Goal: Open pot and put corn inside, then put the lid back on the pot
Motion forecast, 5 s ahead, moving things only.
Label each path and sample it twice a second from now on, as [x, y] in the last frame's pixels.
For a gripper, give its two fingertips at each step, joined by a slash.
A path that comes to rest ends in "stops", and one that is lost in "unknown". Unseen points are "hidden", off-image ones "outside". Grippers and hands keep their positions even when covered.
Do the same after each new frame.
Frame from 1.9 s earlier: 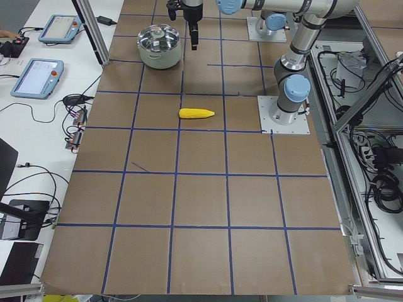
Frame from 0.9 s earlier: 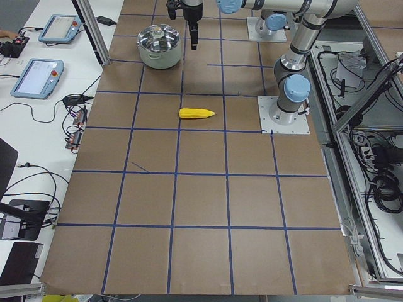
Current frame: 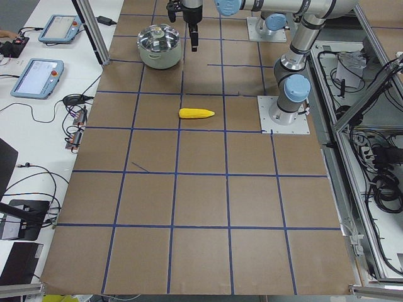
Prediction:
robot's right gripper: outside outside [192, 0]/outside outside outside [168, 20]/[169, 12] [162, 36]/[163, 27] [161, 39]/[162, 31] [159, 37]/[159, 29] [158, 40]/[159, 32] [158, 40]/[159, 32]

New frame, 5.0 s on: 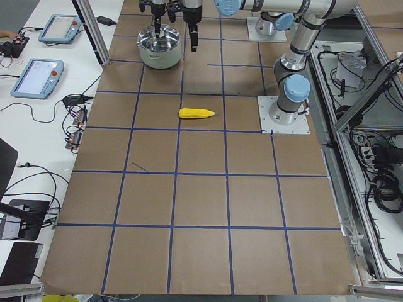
robot's right gripper: [158, 40]/[159, 32] [158, 39]/[159, 31] [157, 37]/[158, 29] [159, 38]/[159, 30] [162, 38]/[162, 33] [162, 38]/[163, 33] [161, 38]/[162, 30] [158, 35]/[159, 27] [158, 37]/[159, 29] [161, 37]/[161, 32] [161, 32]/[162, 27]

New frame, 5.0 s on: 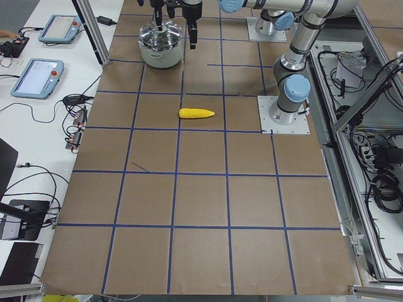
glass pot lid: [161, 33] [161, 20] [165, 11] [174, 9] [183, 7] [189, 7] [190, 7] [190, 8] hidden hidden hidden
yellow corn cob: [196, 113] [196, 113] [196, 113] [196, 113] [196, 113] [193, 110] [187, 104] [181, 97] [164, 62] [154, 39] [157, 37]
robot's left gripper: [193, 49]/[191, 36] [193, 53]/[192, 40] [195, 77]/[194, 63] [193, 104]/[193, 90] [192, 115]/[192, 101] [191, 120]/[190, 107] [189, 118]/[189, 111] [176, 102]/[176, 98] [157, 67]/[157, 63] [149, 41]/[149, 38] [151, 40]/[152, 37]
robot's right gripper: [161, 32]/[162, 27] [164, 19]/[164, 14] [168, 3]/outside [175, 5]/outside [185, 3]/outside [193, 6]/[193, 1] [193, 8]/[193, 4] [192, 7]/[192, 3] [191, 5]/[191, 1] outside outside

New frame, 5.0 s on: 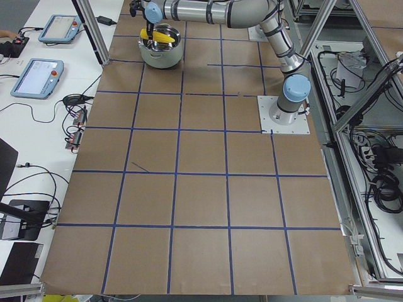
glass pot lid: hidden hidden hidden hidden hidden [171, 18] [168, 25] [165, 33] [163, 35] stops
yellow corn cob: [157, 36] [158, 42] stops
robot's left gripper: [151, 40]/[152, 37] [154, 44]/[155, 39] [151, 43]/[153, 32] [157, 43]/[158, 31] [182, 51]/[183, 38] [190, 49]/[190, 36] [182, 43]/[182, 30] stops
robot's right gripper: outside outside outside outside [184, 1]/outside [175, 19]/[174, 15] [170, 28]/[169, 23] [166, 32]/[165, 27] stops

